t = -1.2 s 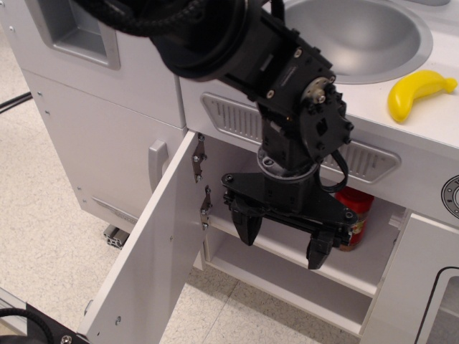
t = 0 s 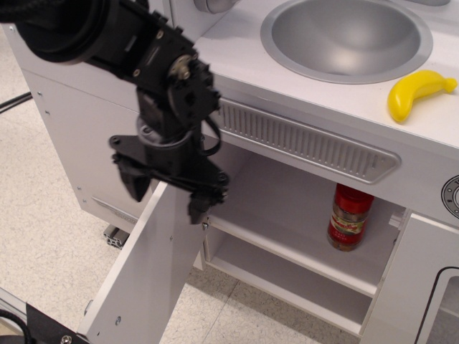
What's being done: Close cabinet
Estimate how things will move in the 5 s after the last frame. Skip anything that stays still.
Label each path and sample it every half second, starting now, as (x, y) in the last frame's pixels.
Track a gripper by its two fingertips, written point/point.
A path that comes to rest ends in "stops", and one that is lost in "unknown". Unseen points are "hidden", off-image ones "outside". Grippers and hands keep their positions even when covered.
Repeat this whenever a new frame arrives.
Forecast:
white cabinet door with gray handle: (149, 268) (157, 270) (165, 272) (248, 261) (265, 253) (266, 252) (266, 252) (281, 233) (292, 219) stops
black robot gripper: (138, 201)/(195, 223) (141, 213)/(201, 235) (144, 226)/(207, 247) (229, 253)/(291, 263) (233, 278)/(292, 301) (207, 295)/(257, 335) (220, 287)/(264, 320) (256, 267)/(305, 290) (280, 253)/(331, 270) (284, 263)/(337, 284) (227, 285)/(277, 312)

